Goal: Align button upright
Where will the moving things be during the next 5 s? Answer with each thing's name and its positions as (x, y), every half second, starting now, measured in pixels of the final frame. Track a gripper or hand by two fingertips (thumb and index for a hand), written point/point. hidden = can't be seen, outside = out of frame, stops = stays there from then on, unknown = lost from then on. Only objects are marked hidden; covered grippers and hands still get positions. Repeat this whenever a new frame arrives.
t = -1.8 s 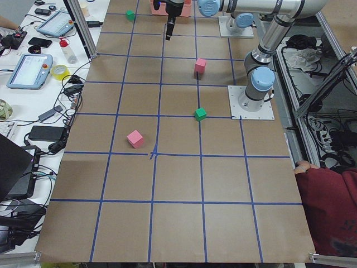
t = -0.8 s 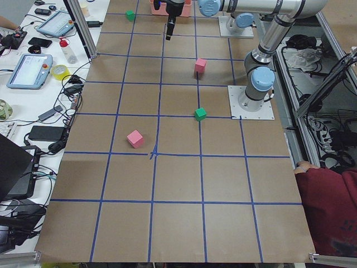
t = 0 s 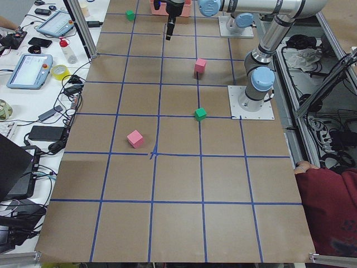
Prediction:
robot's right gripper: outside outside outside outside outside outside (171, 3)/outside (173, 7)/(175, 0) (173, 8)/(175, 2) (175, 8)/(176, 5) (174, 2)/outside

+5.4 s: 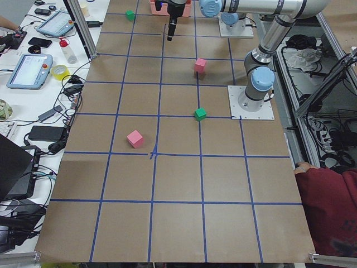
yellow-capped push button: hidden hidden hidden hidden (149, 36) (150, 46) (151, 54) (151, 55) (151, 56) stops
robot's right gripper: outside outside (158, 4)/outside (156, 23)/(156, 19) (155, 41)/(156, 37) (157, 53)/(157, 49) (156, 58)/(156, 55) (156, 59)/(157, 55) (155, 56)/(156, 50) (159, 34)/(161, 27) (168, 9)/(169, 2)

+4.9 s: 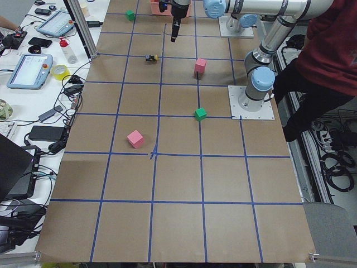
robot's left gripper: (173, 42)/(174, 31) (173, 42)/(174, 31) (173, 42)/(174, 31) (173, 42)/(175, 31) (176, 43)/(177, 32) (176, 44)/(177, 33) (176, 43)/(177, 33) (177, 44)/(178, 33) (178, 46)/(179, 35) (170, 45)/(173, 34) (164, 40)/(168, 29)
robot's right gripper: (167, 11)/(168, 4) (176, 1)/outside (176, 1)/outside stops

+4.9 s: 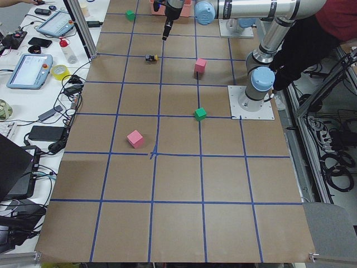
robot's left gripper: (164, 40)/(167, 29) (166, 39)/(167, 29) (165, 45)/(166, 35) (163, 51)/(164, 42) (162, 56)/(164, 47) (162, 58)/(164, 50) (162, 60)/(164, 52) (163, 61)/(164, 53) (159, 59)/(161, 52) (155, 61)/(157, 53) (154, 61)/(156, 54)

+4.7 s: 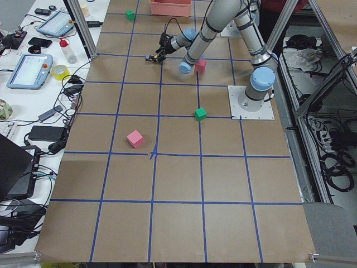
yellow-capped push button: (151, 58) (150, 56) (148, 54) (148, 53) (155, 52) (161, 52) stops
hand on the right: outside outside outside (280, 35)/(282, 38) (284, 33)/(287, 36) (288, 32)/(291, 34) stops
robot's left gripper: (154, 61)/(156, 53) (154, 60)/(155, 55) (152, 56)/(153, 53) (151, 53)/(152, 49) (165, 48)/(163, 44) (167, 49)/(164, 45) (167, 51)/(164, 47) (167, 52)/(164, 49) (166, 51)/(160, 43) (167, 39)/(161, 28) (178, 29)/(177, 17)

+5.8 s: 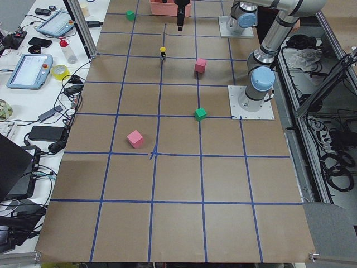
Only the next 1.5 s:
robot's left gripper: (180, 32)/(181, 21) (173, 38)/(174, 27) stops

